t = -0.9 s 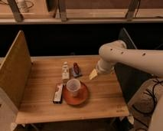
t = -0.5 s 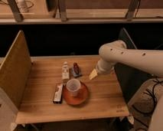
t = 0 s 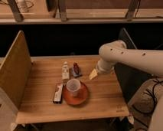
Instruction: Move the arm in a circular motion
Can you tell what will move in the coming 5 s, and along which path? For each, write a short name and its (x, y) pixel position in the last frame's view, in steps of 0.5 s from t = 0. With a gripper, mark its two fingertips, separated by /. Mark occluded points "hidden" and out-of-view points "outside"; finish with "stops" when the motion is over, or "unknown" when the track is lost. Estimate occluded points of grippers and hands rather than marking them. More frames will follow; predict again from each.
robot's right gripper: (91, 80)/(107, 76) (91, 80)/(107, 76) (91, 80)/(107, 76) (91, 79)/(107, 76) (98, 68)/(113, 65) (85, 63)/(98, 58) (70, 70)/(82, 63) (79, 81)/(92, 74) (104, 82)/(121, 78) (99, 68)/(115, 63) (79, 67)/(93, 61)

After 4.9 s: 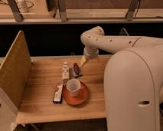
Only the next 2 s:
robot's right gripper: (82, 66)/(96, 61) (69, 76)/(81, 67) (78, 87)/(91, 78) (98, 76)/(113, 68) (93, 65)/(106, 58)

